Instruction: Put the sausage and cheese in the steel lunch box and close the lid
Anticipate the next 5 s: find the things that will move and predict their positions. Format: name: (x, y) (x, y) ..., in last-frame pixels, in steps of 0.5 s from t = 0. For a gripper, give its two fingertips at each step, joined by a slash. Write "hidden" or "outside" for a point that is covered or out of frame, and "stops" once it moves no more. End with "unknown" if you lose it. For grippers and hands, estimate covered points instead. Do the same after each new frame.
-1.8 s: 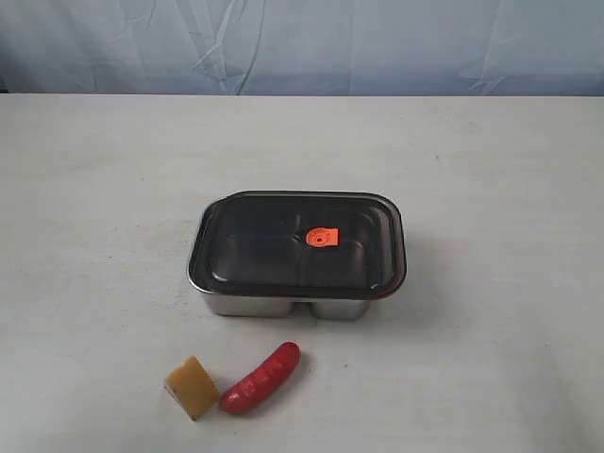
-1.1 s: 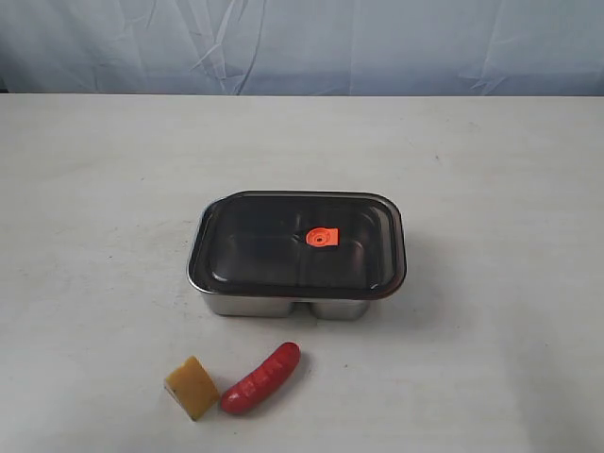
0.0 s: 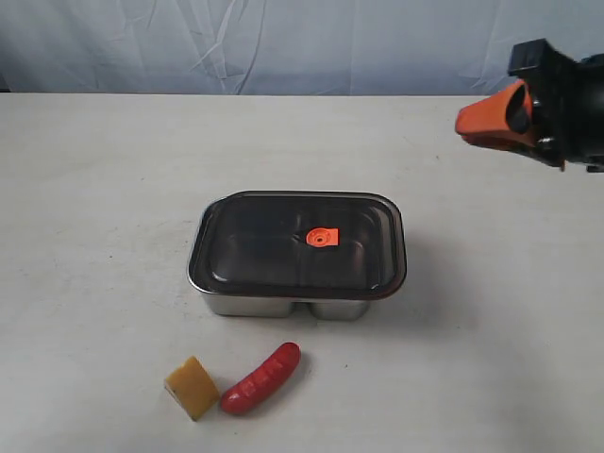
tinted lid with orange valve: (300, 244) (300, 244) (300, 244) (302, 229) (305, 203) (361, 126) (480, 109) (518, 166) (490, 231) (462, 296) (460, 293)
robot's right gripper: (453, 113)/(467, 127) (398, 200)/(418, 223) (388, 218)/(405, 241) (375, 231)/(389, 246) (383, 210)/(386, 214) (408, 100)/(411, 103) (552, 86)/(559, 82) (528, 164)/(531, 157) (474, 324)/(474, 321) (452, 364)/(453, 359) (428, 388)/(442, 341)

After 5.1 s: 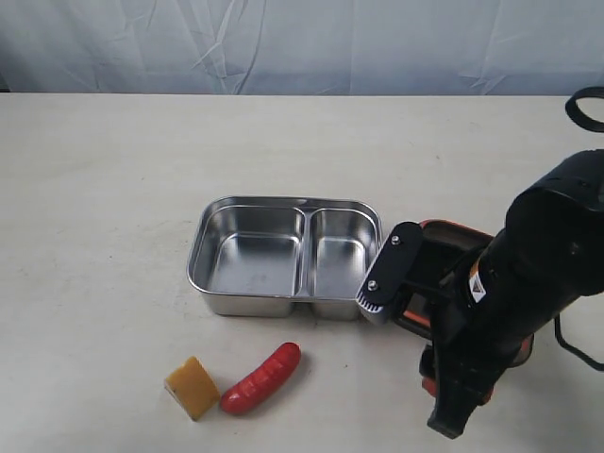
tinted lid with orange valve: (460, 293) (463, 301) (464, 306) stops
red sausage: (262, 379) (262, 379) (262, 379) (262, 379) (262, 379) (262, 379) (263, 377) (269, 383) (266, 276) (252, 234) (247, 257)
robot's right gripper: (426, 395)/(442, 345) (431, 403)/(446, 352) (428, 427)/(446, 377) (385, 364)/(411, 311) (289, 417)/(277, 348) (262, 405)/(250, 346) (267, 416)/(256, 365) (270, 413)/(262, 378) (248, 327)/(244, 287) (225, 247)/(231, 214) (226, 270)/(236, 223)

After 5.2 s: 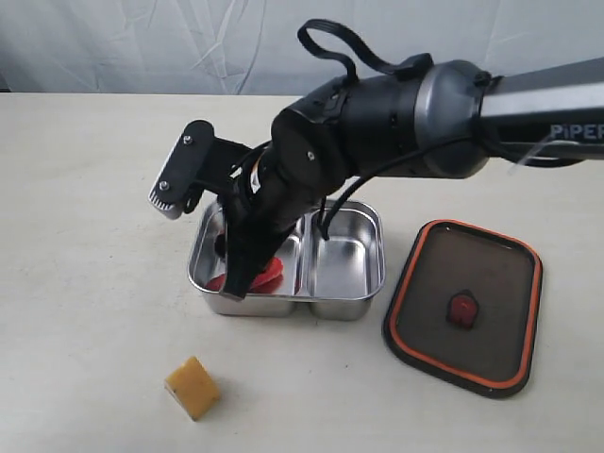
yellow cheese wedge: (192, 388) (192, 388) (192, 389) (192, 395) (228, 296) (271, 237) (300, 254) (329, 270) (335, 274) stops
robot's right gripper: (222, 267)/(238, 220) (158, 346)/(195, 299) (149, 402)/(189, 356) (164, 407)/(194, 372) (161, 331)/(189, 293) (298, 189)/(329, 165) (318, 218)/(349, 198) (366, 217)/(419, 189) (478, 281)/(540, 283) (488, 325)/(549, 334) (496, 354)/(541, 361)

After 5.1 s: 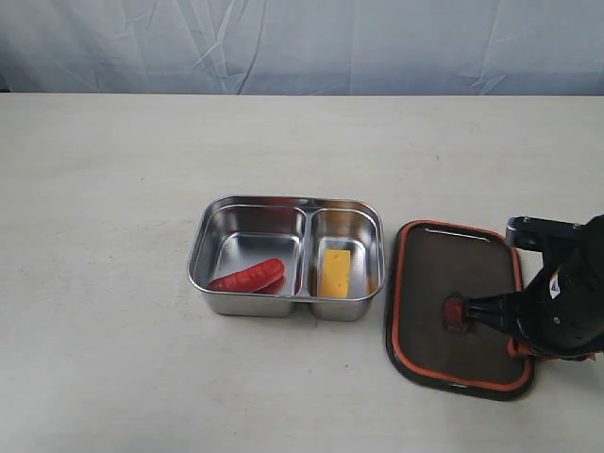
tinted lid with orange valve: (459, 309) (464, 297) (488, 257) (500, 209) (455, 197) (420, 202) (406, 201) (406, 201) (407, 201) (381, 164) (348, 123)
robot's left gripper: outside outside outside outside (73, 286)/(74, 283) (140, 218)/(141, 210) (227, 217)/(243, 216) (296, 181)/(329, 182) (345, 181)/(382, 183) (358, 180)/(370, 180) (300, 115)/(314, 119)
robot's right gripper: (510, 355)/(526, 357) (515, 347)/(528, 349) (552, 295)/(566, 297) (577, 253)/(591, 255) (516, 246)/(529, 246) (490, 245)/(502, 243) (478, 242)/(489, 240) (477, 242)/(489, 240) (476, 243)/(488, 241) (476, 240)/(487, 238) (459, 224)/(515, 216)

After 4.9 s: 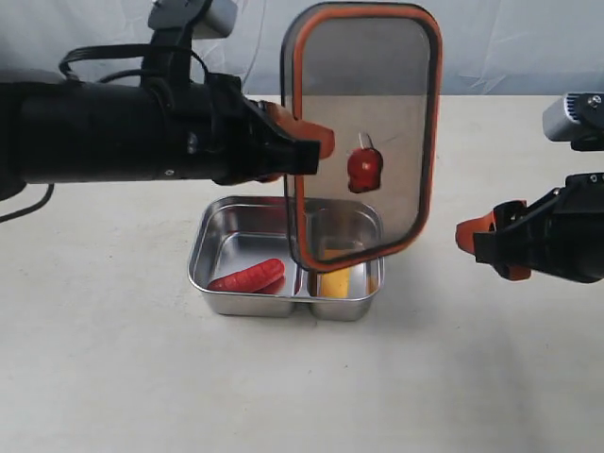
tinted lid with orange valve: (361, 134) (300, 77) (281, 172) (280, 220) (284, 239) (285, 244) (287, 248) (292, 249) (291, 249) (286, 246) (285, 245)
robot's left gripper: (319, 136)/(331, 138) (252, 79)/(264, 93) (236, 161)/(240, 178) (273, 222)/(273, 236) (271, 246)/(270, 259) (271, 246)/(267, 292) (285, 239)/(281, 291) (280, 257)/(281, 313) (238, 215)/(246, 268) (221, 224)/(222, 226) (165, 140)/(166, 140)
robot's right gripper: (456, 235)/(511, 226) (472, 205)/(530, 194) (474, 205)/(533, 194) (475, 206)/(534, 194) (475, 206)/(534, 194) (475, 206)/(534, 195) (475, 206)/(534, 195) (478, 206)/(532, 196) (490, 204)/(521, 198) (505, 204)/(505, 204) (504, 204)/(505, 204)

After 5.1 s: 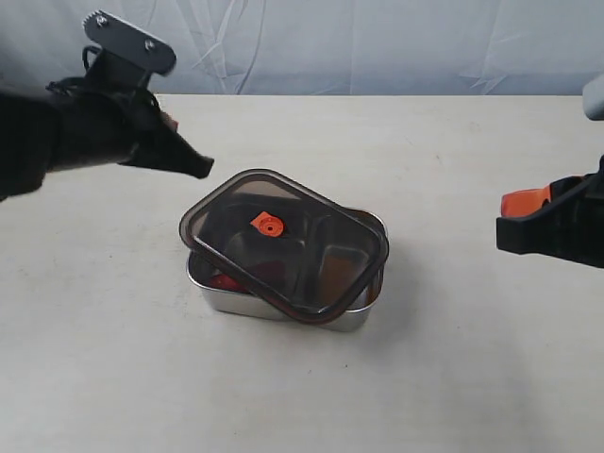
tinted lid with orange valve: (285, 245) (285, 245) (285, 245) (289, 240) (293, 242) (297, 250) stops
robot's left gripper: (171, 122)/(172, 122) (231, 75)/(231, 75) (272, 110)/(272, 110) (273, 166)/(273, 166) (269, 177)/(269, 177) (263, 150)/(263, 150) (259, 147)/(259, 147) (224, 146)/(224, 147) (224, 152)/(225, 152) (224, 154)/(225, 154) (219, 159)/(220, 159)
robot's right gripper: (504, 205)/(504, 205) (493, 220)/(493, 220) (484, 233)/(485, 233) (482, 234)/(483, 233) (482, 234)/(483, 233) (480, 235)/(480, 235) (457, 241)/(457, 241) (418, 250)/(418, 250) (408, 240)/(408, 240) (405, 233)/(405, 233) (405, 243)/(405, 243)

